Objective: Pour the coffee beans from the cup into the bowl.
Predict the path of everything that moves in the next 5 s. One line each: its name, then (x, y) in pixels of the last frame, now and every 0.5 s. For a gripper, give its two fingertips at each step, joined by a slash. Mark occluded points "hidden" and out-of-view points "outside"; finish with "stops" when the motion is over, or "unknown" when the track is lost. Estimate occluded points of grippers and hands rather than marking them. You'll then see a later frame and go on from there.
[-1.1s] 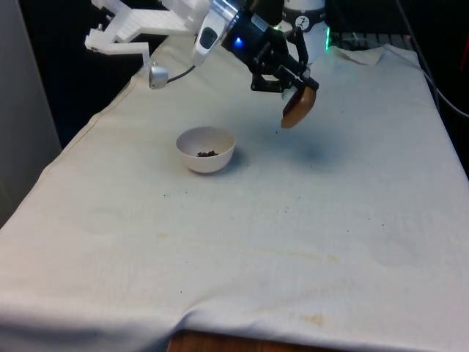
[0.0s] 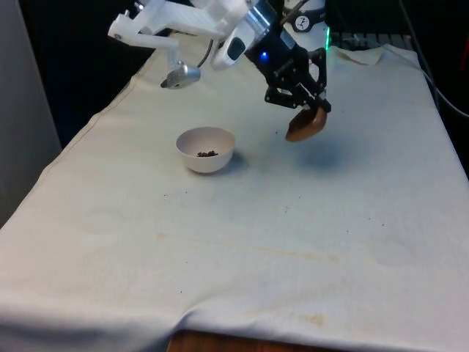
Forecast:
brown wooden cup: (306, 123) (306, 129) (305, 135) (304, 142) (303, 147) (301, 153) (294, 158) (284, 163) (279, 170) (275, 177) (276, 180)
black robot gripper: (319, 114)/(328, 111) (318, 121)/(329, 119) (318, 128)/(330, 127) (317, 135)/(331, 135) (317, 142)/(330, 143) (317, 150)/(330, 150) (310, 155)/(322, 157) (301, 161)/(312, 162) (296, 168)/(306, 170) (292, 175)/(302, 177) (286, 176)/(310, 177)

